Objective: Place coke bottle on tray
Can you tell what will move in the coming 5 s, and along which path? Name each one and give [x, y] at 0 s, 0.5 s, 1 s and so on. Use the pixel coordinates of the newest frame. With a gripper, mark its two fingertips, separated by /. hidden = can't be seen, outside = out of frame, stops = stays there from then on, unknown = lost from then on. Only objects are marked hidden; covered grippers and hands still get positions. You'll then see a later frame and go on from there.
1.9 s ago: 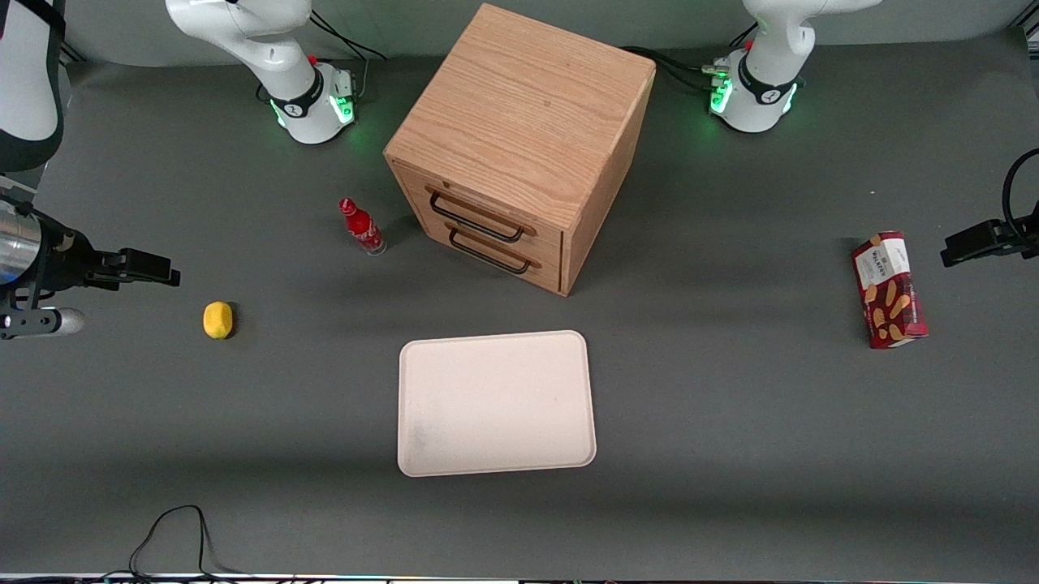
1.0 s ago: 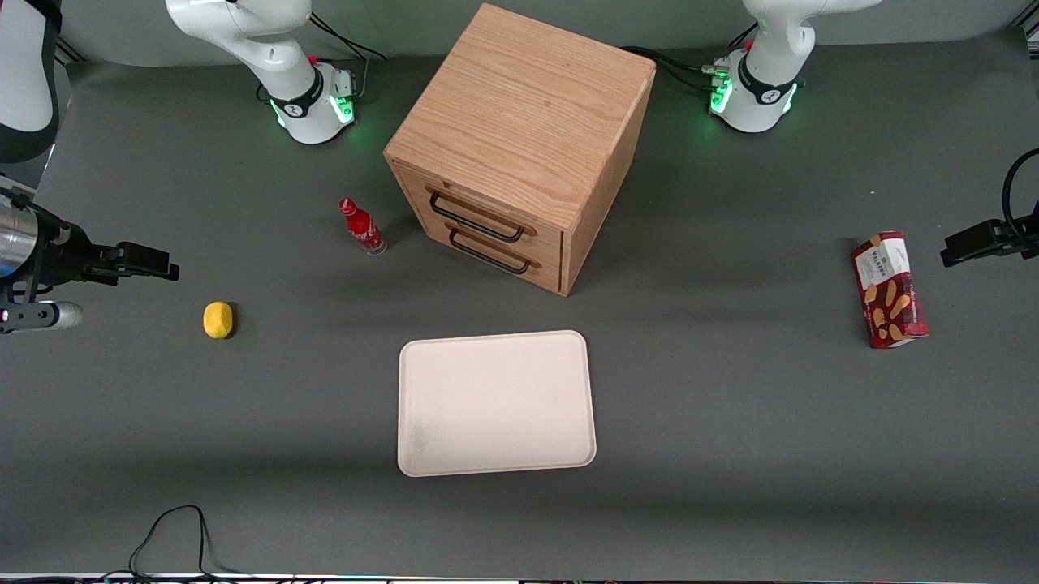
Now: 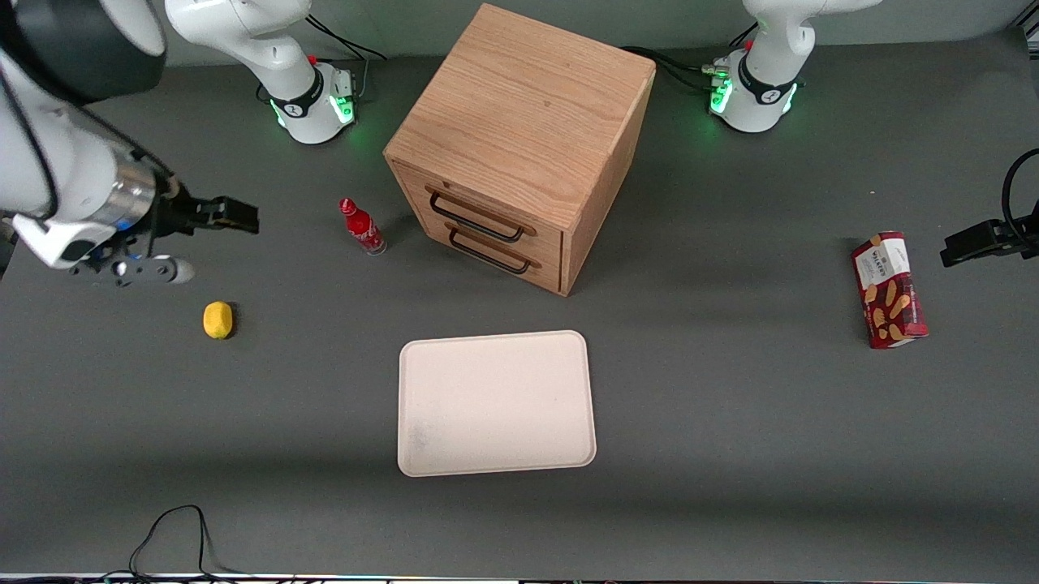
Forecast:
gripper: [197, 227]/[257, 226] [223, 143]/[288, 144] [265, 178]/[323, 180] [297, 197]/[348, 198] [311, 203]/[359, 204] [325, 209]/[370, 208] [328, 211]/[371, 207] [328, 212]/[371, 206] [332, 212]/[369, 207] [344, 212]/[358, 210] [337, 216]/[352, 215]

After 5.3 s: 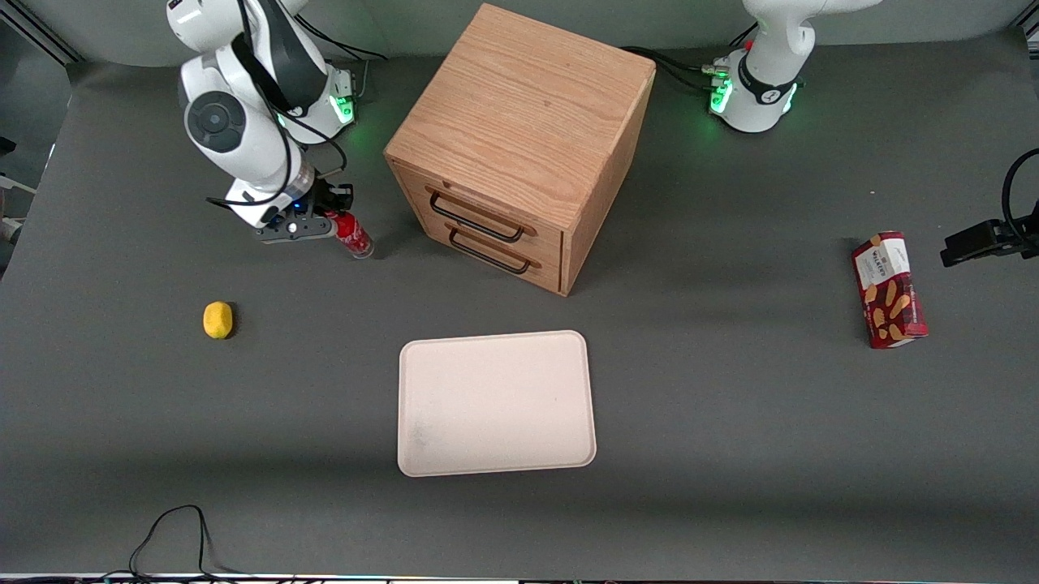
red coke bottle: [351, 234] [317, 237] [287, 245] [323, 304] [386, 355] [408, 402] [408, 417] [409, 426] [412, 435] stops
gripper: [327, 214]/[342, 212] [286, 208]/[304, 207] [251, 222]/[272, 222] [297, 292]/[317, 293] [364, 339]/[382, 341] [386, 386]/[403, 388] [384, 400]/[400, 402] [388, 408]/[404, 410] [389, 415]/[405, 417] [389, 418]/[409, 422] [373, 414]/[420, 424]

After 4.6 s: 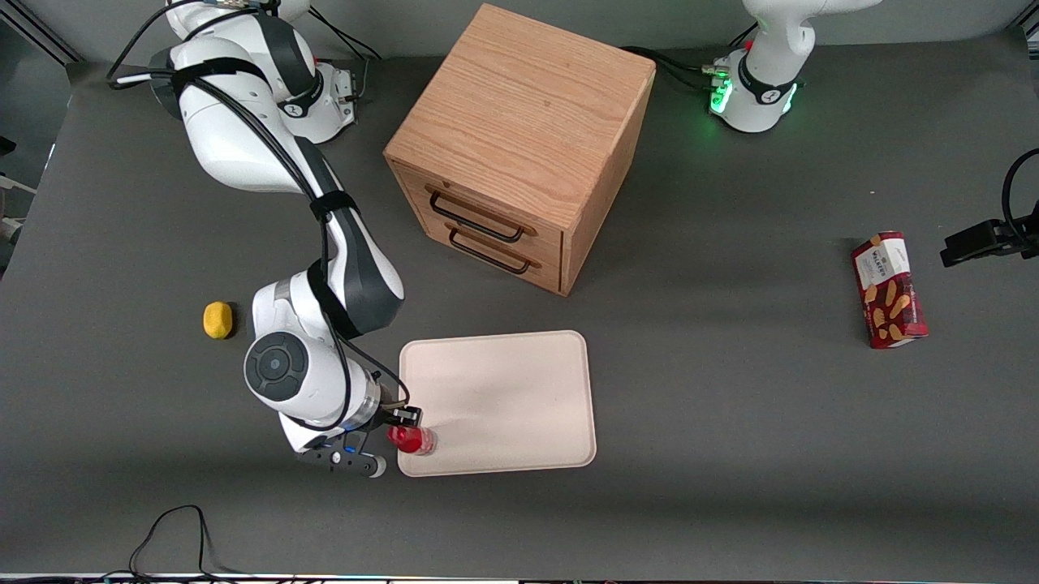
gripper: [385, 417]/[412, 423] [373, 414]/[421, 424] [373, 415]/[421, 424] [372, 412]/[420, 422] [325, 375]/[376, 385] [216, 305]/[269, 308] [173, 246]/[226, 247] [153, 221]/[209, 222] [136, 215]/[191, 218] [144, 219]/[199, 220] [135, 255]/[191, 257]

